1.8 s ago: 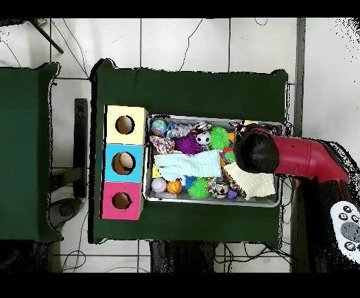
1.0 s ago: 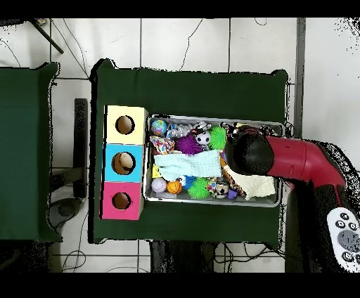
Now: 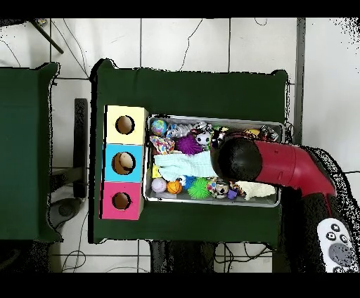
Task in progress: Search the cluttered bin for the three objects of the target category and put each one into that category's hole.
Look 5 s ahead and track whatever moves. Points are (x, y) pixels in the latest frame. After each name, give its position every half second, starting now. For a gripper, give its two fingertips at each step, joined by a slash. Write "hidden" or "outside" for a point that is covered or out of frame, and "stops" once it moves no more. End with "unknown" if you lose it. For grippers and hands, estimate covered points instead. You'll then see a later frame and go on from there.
gripper: (234, 135)/(234, 135) (225, 137)/(225, 137) (220, 135)/(220, 135) (213, 133)/(213, 133) (206, 131)/(206, 131) (197, 131)/(197, 131) (186, 140)/(186, 140) (175, 146)/(175, 146) (162, 157)/(162, 157) (154, 167)/(154, 167) (143, 170)/(143, 170)

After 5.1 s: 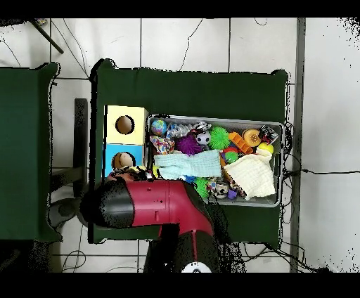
gripper: (140, 172)/(140, 172) (134, 175)/(134, 175) (137, 176)/(137, 176) (139, 179)/(139, 179) (138, 179)/(138, 179) (141, 180)/(141, 180) (144, 180)/(144, 180) (142, 180)/(142, 180) (140, 179)/(140, 179) (137, 181)/(137, 181) (131, 188)/(131, 188)

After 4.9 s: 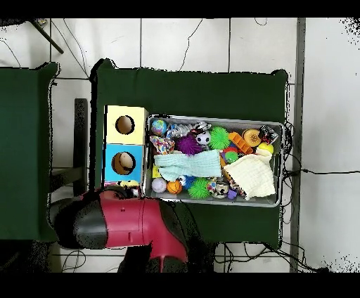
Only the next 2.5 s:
gripper: (133, 187)/(133, 187) (128, 187)/(128, 187) (128, 188)/(128, 188) (130, 201)/(130, 201) (131, 208)/(131, 208) (131, 208)/(131, 208)

